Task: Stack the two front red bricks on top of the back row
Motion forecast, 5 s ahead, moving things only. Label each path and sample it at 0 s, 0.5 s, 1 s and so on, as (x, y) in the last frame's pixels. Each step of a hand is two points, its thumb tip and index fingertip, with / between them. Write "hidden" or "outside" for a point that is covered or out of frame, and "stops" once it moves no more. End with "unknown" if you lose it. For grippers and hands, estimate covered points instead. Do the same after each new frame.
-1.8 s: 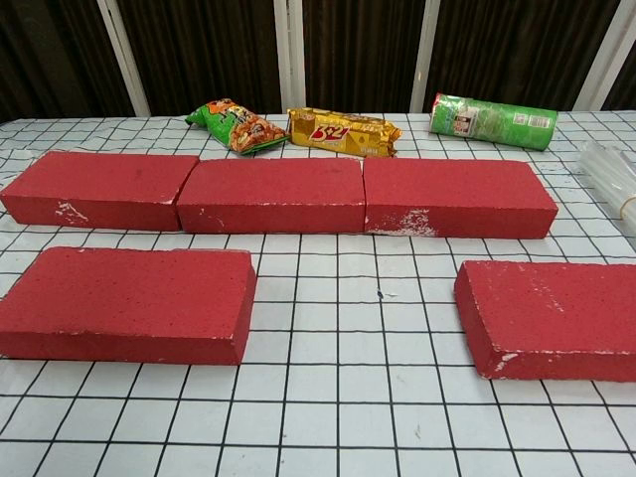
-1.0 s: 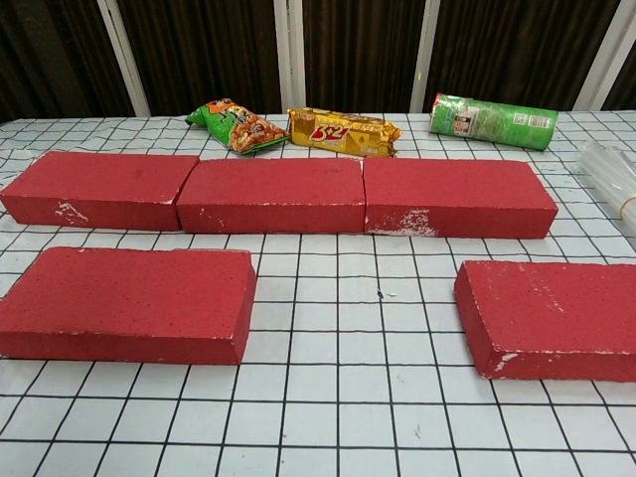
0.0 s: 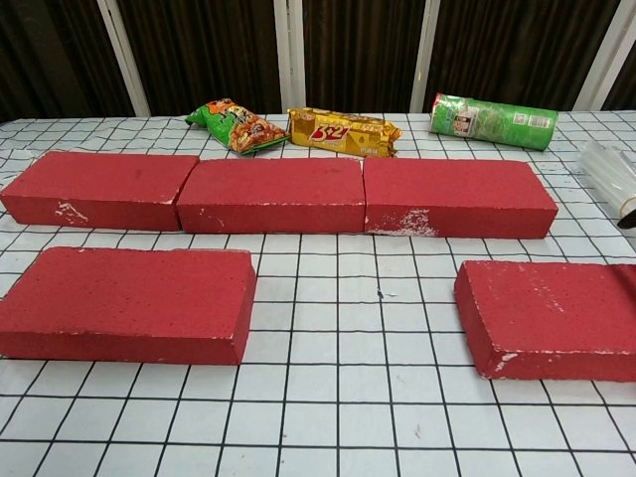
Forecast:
red brick: (590, 318) (590, 318) (590, 318) (590, 318) (590, 317) (589, 294) (555, 194) (446, 145) (370, 155) (345, 154) (351, 145)
right robot hand: (634, 333)/(618, 225) (634, 353)/(586, 242) (630, 358)/(570, 247) (624, 361)/(559, 252) (619, 360)/(560, 259) (615, 335)/(562, 245) (567, 223)/(525, 151) (448, 164)/(428, 108) (369, 172)/(362, 122) (343, 170)/(339, 122) (349, 161)/(345, 113)

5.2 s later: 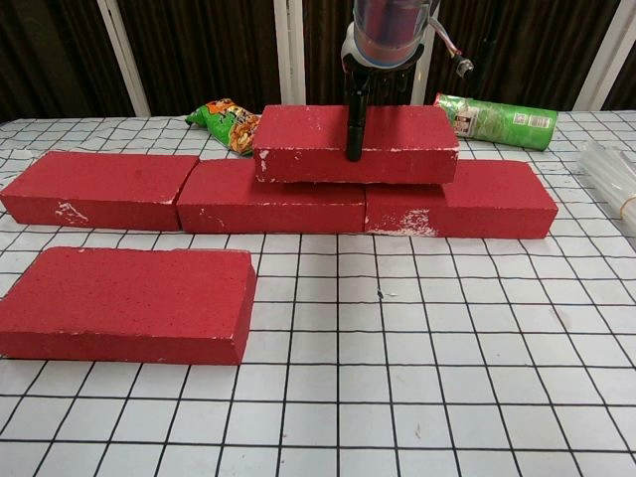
red brick: (356, 143) (358, 149) (364, 154) (367, 156) (369, 159) (370, 162) stops
right robot hand: (353, 159)/(350, 111) (355, 165)/(352, 117) (361, 170)/(358, 122) (364, 171)/(361, 124) (366, 174)/(363, 127) (368, 177)/(365, 130) (370, 179)/(366, 131) (367, 175)/(364, 124) (387, 154)/(381, 99) (500, 91)/(487, 40) outside

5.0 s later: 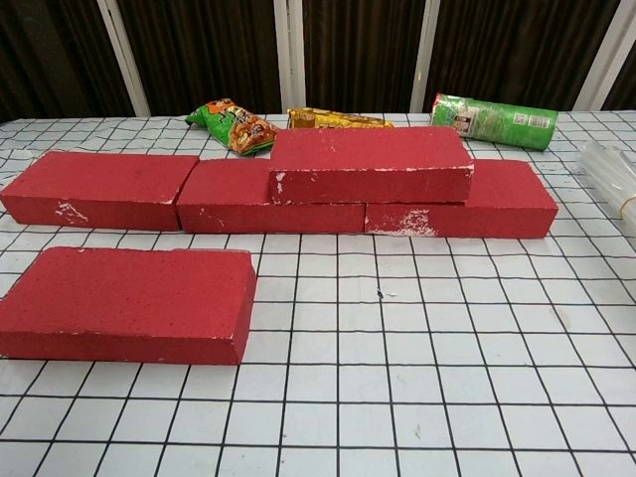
red brick: (126, 304) (126, 304) (126, 304) (126, 304) (126, 304) (126, 304) (128, 303) (128, 304) (131, 300) (122, 271) (94, 198)
left robot hand: outside outside outside (0, 263)/(84, 170) (45, 327)/(130, 225) (74, 338)/(153, 240) (84, 338)/(161, 240) (84, 341)/(159, 251) (89, 335)/(161, 249) (80, 304)/(151, 221) (55, 223)/(131, 153)

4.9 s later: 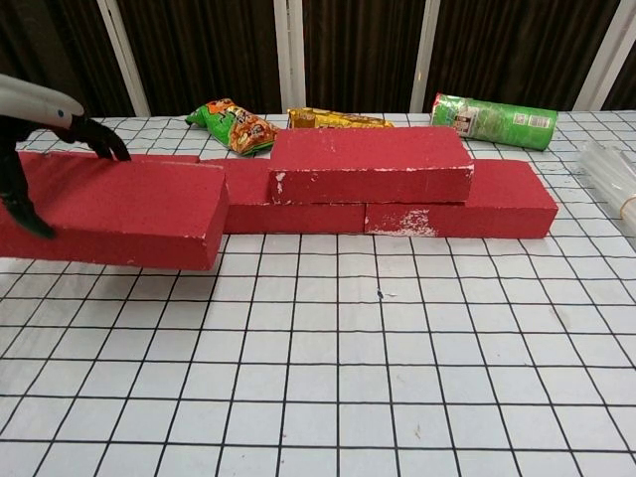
red brick: (91, 209) (106, 157) (108, 139) (114, 144) (141, 150) (157, 157) (166, 158) (172, 159) (177, 159) (181, 162) (183, 163)
left robot hand: (53, 235)/(129, 163) (66, 176)/(141, 115) (70, 154)/(139, 101) (82, 157)/(144, 108) (112, 163)/(162, 114) (127, 170)/(174, 121) (138, 172)/(189, 122) (145, 172)/(196, 123) (151, 174)/(201, 125) (155, 177)/(204, 127) (156, 177)/(206, 126)

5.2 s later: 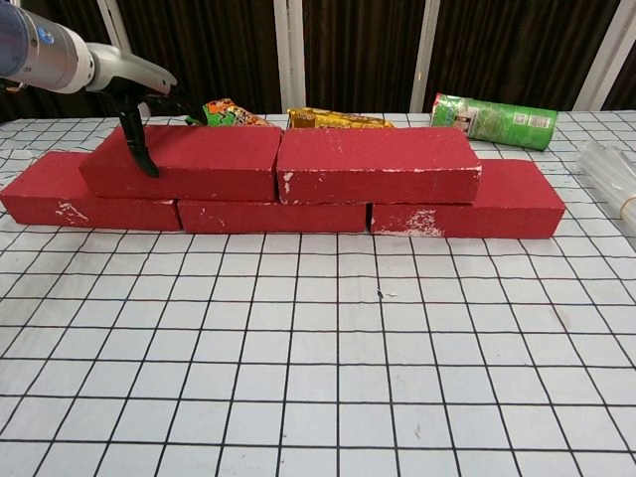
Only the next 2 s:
left robot hand: (156, 176)/(206, 125) (158, 178)/(208, 126) (156, 172)/(206, 116) (148, 163)/(199, 102) outside

